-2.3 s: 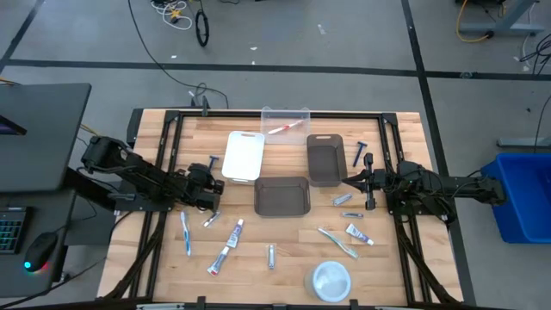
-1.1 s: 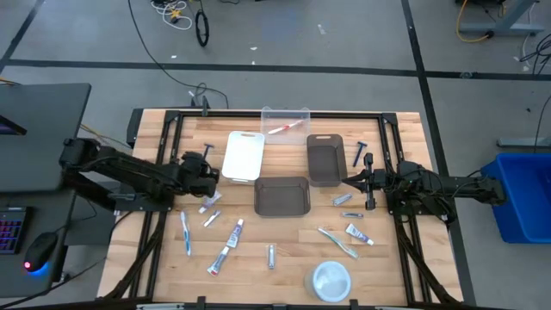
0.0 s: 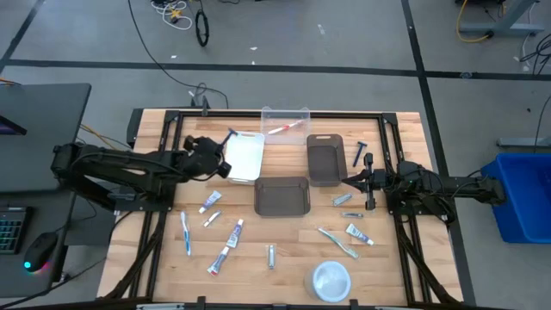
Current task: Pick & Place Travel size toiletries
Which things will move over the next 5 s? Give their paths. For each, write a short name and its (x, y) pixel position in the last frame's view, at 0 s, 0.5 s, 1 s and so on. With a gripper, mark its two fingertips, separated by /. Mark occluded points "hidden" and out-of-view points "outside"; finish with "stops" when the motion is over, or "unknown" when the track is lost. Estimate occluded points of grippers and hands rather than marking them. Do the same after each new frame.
dark blue razor: (225, 142) (237, 145) (242, 148) (244, 156) stops
robot's left gripper: (221, 145)/(224, 147) (235, 146)/(237, 148) (239, 150)/(240, 152) (238, 150)/(241, 153) (236, 149)/(243, 155) (238, 156)/(242, 161) (234, 175)/(237, 180) (233, 185)/(235, 191) (224, 187)/(225, 194) (212, 190)/(217, 197) (208, 192)/(216, 200)

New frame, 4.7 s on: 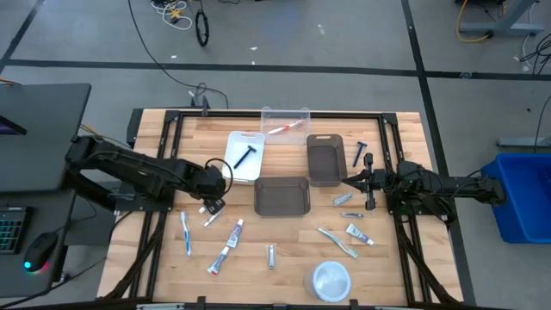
small toothpaste tube: (210, 201) (210, 201) (210, 201) (210, 201) (210, 201) (210, 201) (210, 201) (211, 201) (214, 201) (219, 201) (228, 197)
robot's left gripper: (209, 190)/(216, 198) (208, 191)/(216, 200) (202, 193)/(210, 202) (204, 195)/(212, 204) (205, 198)/(213, 207) (207, 200)/(214, 209) (209, 202)/(212, 207) (209, 202)/(212, 206) (214, 202)/(217, 205) (218, 199)/(220, 203) (232, 194)/(233, 198)

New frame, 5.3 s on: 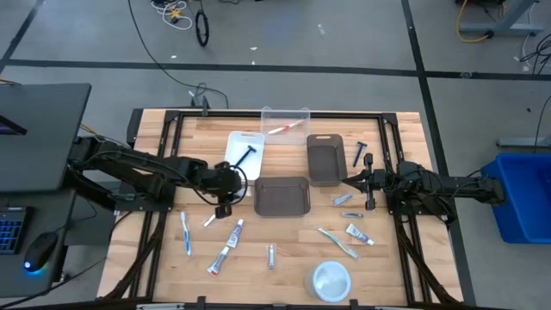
small toothpaste tube: (235, 195) (247, 187) (259, 185) (270, 184) (280, 185) (281, 193) (281, 195) (290, 204) stops
robot's left gripper: (239, 193)/(239, 197) (250, 185)/(250, 189) (254, 182)/(254, 187) (273, 181)/(273, 186) (280, 183)/(280, 187) (280, 194)/(280, 198) (280, 194)/(281, 198) (280, 191)/(281, 203) (278, 192)/(278, 202) (278, 190)/(278, 196) (265, 196)/(265, 196)

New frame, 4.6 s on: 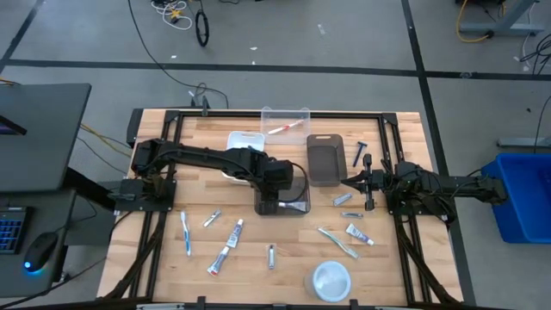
robot's left gripper: (277, 192)/(277, 196) (259, 196)/(259, 197) (236, 199)/(236, 200) (227, 202)/(227, 203) (221, 207)/(221, 207) (216, 203)/(218, 205) (209, 206)/(216, 213) (213, 210)/(221, 218) stops

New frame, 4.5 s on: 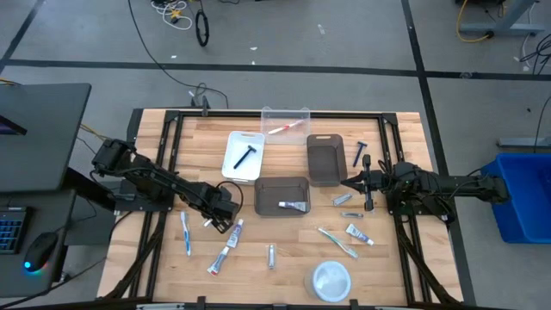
silver nail clipper: (212, 219) (212, 219) (212, 219) (213, 220) (215, 212) hidden hidden (279, 149) (289, 140) (296, 135) (298, 133)
robot's left gripper: (212, 212)/(219, 220) (214, 214)/(219, 219) (215, 215)/(218, 218) (216, 218)/(218, 221) (220, 207)/(221, 211) (233, 189)/(234, 193) (260, 167)/(260, 171) (281, 146)/(282, 150) (292, 133)/(292, 137) (298, 129)/(299, 133) (301, 127)/(301, 131)
robot's right gripper: (341, 183)/(341, 183) (341, 183)/(341, 183) (341, 183)/(341, 183) (341, 183)/(341, 183) (341, 183)/(341, 183) (341, 183)/(341, 183) (341, 182)/(341, 181) (342, 176)/(342, 176) (344, 165)/(344, 165) (334, 156)/(334, 155) (326, 142)/(326, 140)

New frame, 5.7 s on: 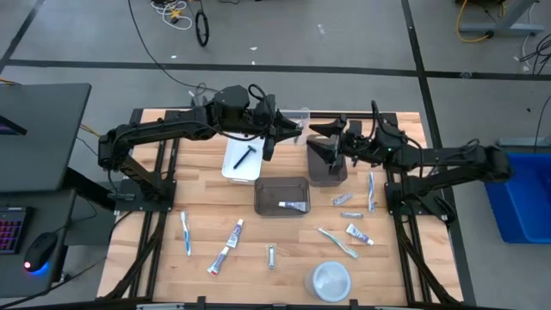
silver nail clipper: (298, 133) (298, 133) (298, 133) (298, 133) (298, 133) (298, 133) (299, 134) (301, 135) (303, 135) (311, 140) (319, 146)
robot's left gripper: (301, 127)/(301, 132) (301, 128)/(301, 132) (301, 128)/(301, 133) (301, 129)/(301, 134) (301, 127)/(301, 134) (301, 125)/(301, 132) (298, 124)/(298, 135) (285, 121)/(285, 131) (281, 128)/(281, 129) (269, 130)/(269, 131) (268, 129)/(268, 130)
robot's right gripper: (306, 142)/(309, 127) (295, 143)/(296, 129) (295, 140)/(295, 133) (295, 140)/(295, 135) (295, 139)/(295, 135) (295, 138)/(295, 135) (295, 139)/(295, 135) (300, 136)/(300, 132) (300, 140)/(301, 136) (320, 147)/(320, 144) (325, 152)/(326, 149)

